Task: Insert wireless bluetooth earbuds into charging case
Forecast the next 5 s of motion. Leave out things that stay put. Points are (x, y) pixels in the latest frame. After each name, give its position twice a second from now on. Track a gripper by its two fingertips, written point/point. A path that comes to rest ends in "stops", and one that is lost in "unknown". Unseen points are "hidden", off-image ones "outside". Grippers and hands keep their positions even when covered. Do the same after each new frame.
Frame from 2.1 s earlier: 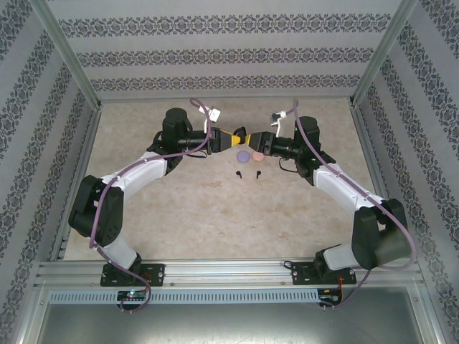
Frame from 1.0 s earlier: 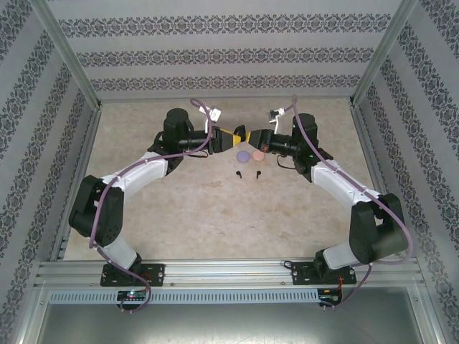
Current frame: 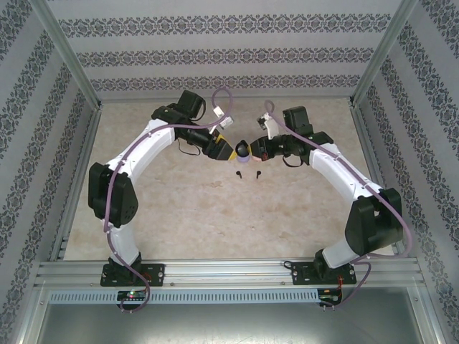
black charging case: (242, 149) (237, 154) (235, 153) (230, 149) (224, 145) (211, 133) (195, 119) (186, 110) (186, 110) (186, 110) (189, 113)
robot's left gripper: (231, 149)/(236, 156) (232, 151)/(236, 156) (232, 154)/(236, 159) (234, 156)/(236, 157) (227, 154)/(228, 154) (212, 129)/(214, 132) (198, 121)/(201, 123) (189, 112)/(193, 114) stops
robot's right gripper: (248, 149)/(248, 149) (240, 154)/(241, 154) (239, 153)/(239, 153) (239, 152)/(240, 152) (249, 141)/(260, 139) (243, 165)/(255, 165) (233, 171)/(244, 169) (234, 173)/(244, 171) (234, 172)/(241, 171) (236, 172)/(240, 171) (239, 156)/(242, 156)

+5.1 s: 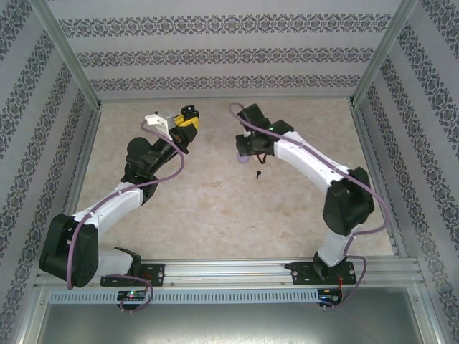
black charging case: (190, 113) (211, 126) (231, 128) (234, 124) (235, 125) stops
robot's left gripper: (193, 116)/(197, 118) (215, 129)/(218, 132) (235, 129)/(238, 134) (237, 126)/(239, 130) (238, 127)/(240, 132) stops
robot's right gripper: (243, 146)/(246, 146) (254, 113)/(259, 113) (247, 117)/(251, 115) (240, 121)/(244, 119) (234, 122)/(238, 120) (241, 120)/(244, 118) (244, 122)/(246, 120) (240, 121)/(242, 119) (238, 122)/(239, 122) stops

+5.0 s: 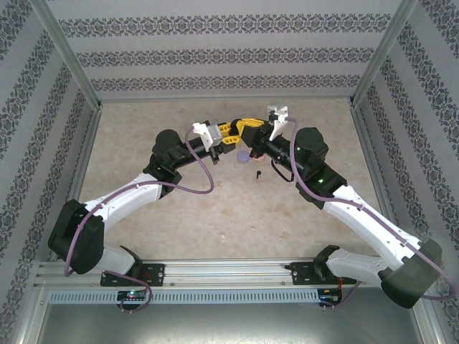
black charging case: (237, 128) (236, 128) (237, 127) (238, 128) (238, 128) (238, 128) (238, 128) (239, 128) (237, 129) (229, 133) (225, 134)
robot's left gripper: (240, 129)/(242, 134) (240, 131)/(242, 135) (241, 130)/(243, 135) (241, 130)/(243, 135) (241, 131)/(243, 136) (242, 131)/(244, 136) (241, 131)/(243, 136) (241, 131)/(243, 135) (239, 131)/(242, 136) (231, 135)/(233, 139) (227, 137)/(229, 142)
robot's right gripper: (239, 124)/(240, 123) (236, 122)/(237, 121) (242, 121)/(243, 120) (243, 121)/(244, 121) (239, 123)/(240, 122) (239, 125)/(240, 124) (235, 126)/(236, 125) (235, 125)/(248, 119) (278, 119)/(292, 123) (258, 171)/(270, 175) (255, 169)/(263, 172)

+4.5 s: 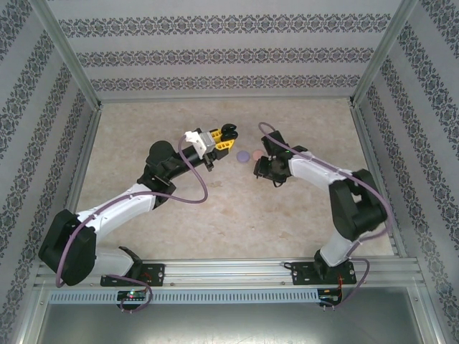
robot's right gripper: (258, 172)/(269, 175) (255, 169)/(263, 172) (254, 170)/(261, 173) (254, 171)/(261, 173) (257, 171)/(260, 172) (260, 163)/(263, 164) (264, 124)/(267, 125) (251, 119)/(254, 119) (241, 121)/(244, 121) (238, 121)/(240, 121) (235, 122)/(238, 122)

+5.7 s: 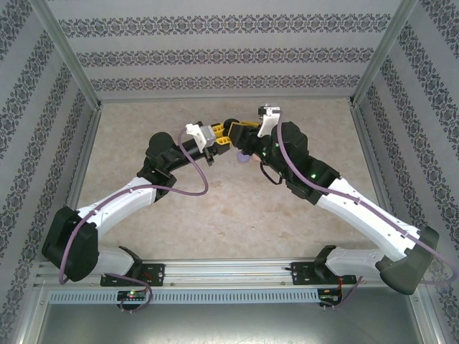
black charging case: (230, 128) (234, 131) (239, 138) (241, 141) (242, 141) (243, 143) (243, 145) (238, 146) (227, 149) (220, 150) hidden
robot's left gripper: (234, 130)/(236, 135) (236, 132)/(238, 137) (241, 141)/(243, 146) (243, 144)/(245, 148) (243, 142)/(245, 146) (245, 144)/(246, 149) (248, 148)/(250, 152) (241, 150)/(244, 153) (227, 153)/(230, 154) (222, 151)/(225, 151) (218, 155)/(226, 153)
robot's right gripper: (230, 125)/(240, 125) (254, 100)/(266, 102) (235, 119)/(236, 120) (245, 135)/(246, 135) (252, 128)/(252, 128) (241, 128)/(241, 128) (250, 140)/(250, 140) (280, 159)/(282, 160) (290, 168)/(294, 170) (289, 167)/(298, 170) (288, 162)/(301, 167)

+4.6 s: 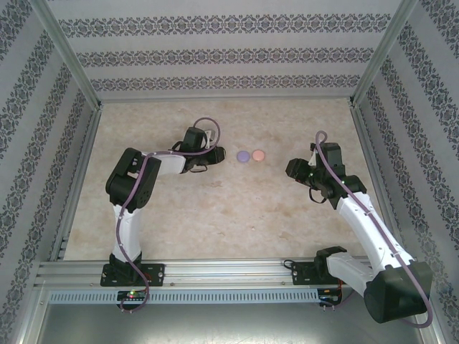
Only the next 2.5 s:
black charging case: (219, 153) hidden (201, 152) stops
robot's left gripper: (221, 155)/(224, 154) (216, 154)/(228, 152) (184, 145)/(203, 140) (162, 139)/(186, 139) (135, 154)/(162, 155) (139, 164)/(163, 166)
robot's right gripper: (289, 166)/(298, 170) (288, 161)/(301, 166) (292, 152)/(314, 162) (305, 145)/(330, 154) (305, 160)/(330, 163) (299, 157)/(324, 157)

